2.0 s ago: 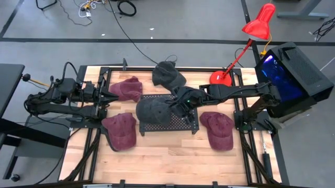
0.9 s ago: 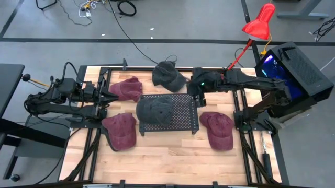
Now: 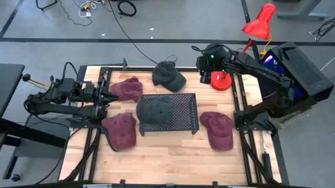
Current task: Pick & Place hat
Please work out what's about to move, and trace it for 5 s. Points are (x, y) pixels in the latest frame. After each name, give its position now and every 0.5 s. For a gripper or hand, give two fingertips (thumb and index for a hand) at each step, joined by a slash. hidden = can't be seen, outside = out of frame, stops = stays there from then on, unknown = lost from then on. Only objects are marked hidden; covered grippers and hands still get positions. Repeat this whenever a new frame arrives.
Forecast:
human hand: outside outside outside (213, 173)/(220, 167) (213, 172)/(215, 163) (213, 170)/(211, 159) (212, 171)/(209, 161) (211, 173)/(207, 164) (210, 176)/(206, 166) (208, 176)/(205, 167) (207, 176)/(205, 167)
robot's right gripper: (198, 69)/(199, 61) (198, 74)/(196, 66) (198, 74)/(195, 67) (194, 72)/(191, 65) (194, 74)/(191, 68) (192, 78)/(188, 72) (189, 78)/(186, 73) (188, 79)/(185, 74) (188, 83)/(185, 78) (187, 85)/(183, 80) (186, 85)/(182, 80)

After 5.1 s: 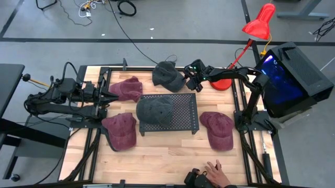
dark gray baseball cap: (169, 76) (167, 76) (166, 76) (166, 76) (166, 69) (173, 57) (188, 55) (195, 61) (194, 68) (197, 71) (199, 82)
human hand: (206, 176)/(205, 167) (206, 176)/(205, 168) (207, 177)/(209, 169) (209, 177)/(212, 172) (211, 178)/(218, 176) (232, 186)/(239, 181) outside outside outside outside outside
robot's right gripper: (186, 84)/(182, 79) (184, 81)/(183, 79) (184, 80)/(183, 79) (183, 76)/(183, 76) (184, 68)/(184, 68) (194, 58)/(194, 58) (209, 60)/(209, 60) (217, 67)/(217, 67) (220, 73)/(220, 73) (221, 77)/(221, 77) (224, 85)/(224, 85)

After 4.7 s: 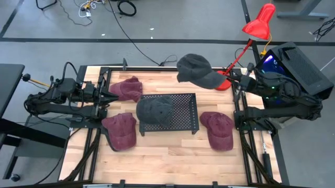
dark gray baseball cap: (199, 72) (198, 89) (203, 96) (214, 125) (223, 150) (222, 154) (218, 153) (210, 146) (209, 146) (210, 146) (210, 143)
robot's right gripper: (224, 78)/(224, 78) (224, 89)/(224, 89) (228, 94)/(228, 94) (235, 109)/(235, 109) (237, 126)/(237, 126) (235, 134)/(235, 134) (228, 130)/(228, 130) (224, 126)/(224, 126) (224, 126)/(224, 126) (224, 126)/(224, 126) (226, 125)/(226, 125)

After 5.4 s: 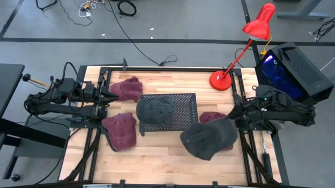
dark gray baseball cap: (209, 138) (218, 147) (220, 143) (214, 129) (209, 115) (207, 114) (207, 114) (209, 110) stops
robot's right gripper: (227, 119)/(227, 119) (235, 126)/(235, 126) (237, 128)/(237, 128) (234, 120)/(234, 120) (231, 105)/(231, 105) (230, 105)/(230, 105) (229, 106)/(229, 103) (231, 101)/(230, 94) (229, 103)/(228, 95) (222, 108)/(220, 100) (214, 107)/(213, 99)

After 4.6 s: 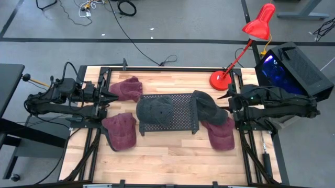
robot's right gripper: (219, 107)/(217, 99) (213, 107)/(212, 99) (211, 102)/(210, 94) (206, 97)/(204, 91) (206, 98)/(203, 92) (203, 89)/(202, 84) (204, 96)/(201, 91) (201, 99)/(198, 94) stops

